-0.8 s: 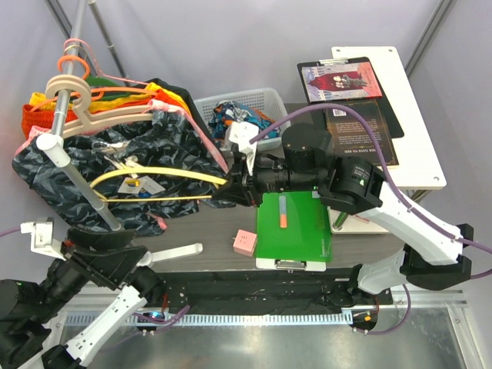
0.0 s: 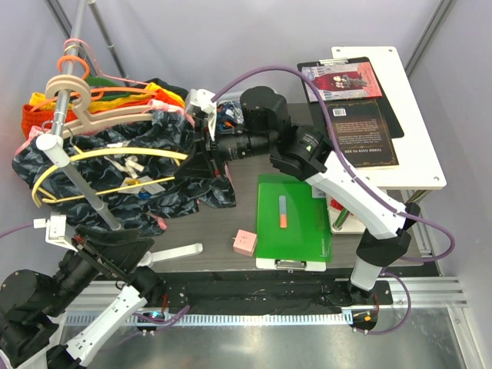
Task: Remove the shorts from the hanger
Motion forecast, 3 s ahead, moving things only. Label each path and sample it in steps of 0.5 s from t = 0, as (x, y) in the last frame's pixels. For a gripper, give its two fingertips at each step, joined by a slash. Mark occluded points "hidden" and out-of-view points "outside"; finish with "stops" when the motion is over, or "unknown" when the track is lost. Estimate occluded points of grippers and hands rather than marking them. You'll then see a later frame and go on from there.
yellow hanger: (108, 173) (107, 174) (108, 176) (89, 176) (101, 178) (91, 176) (83, 175)
robot's left gripper: (142, 230)/(152, 239) (147, 229)/(158, 237) (149, 227)/(160, 235) (155, 227)/(166, 234) (170, 227)/(183, 230) (193, 230)/(202, 231) (218, 243)/(225, 238)
robot's right gripper: (174, 174)/(175, 171) (173, 176)/(173, 173) (174, 176)/(174, 173) (178, 190)/(184, 165) (231, 193)/(251, 173) (273, 228)/(288, 223) (279, 241)/(291, 242)

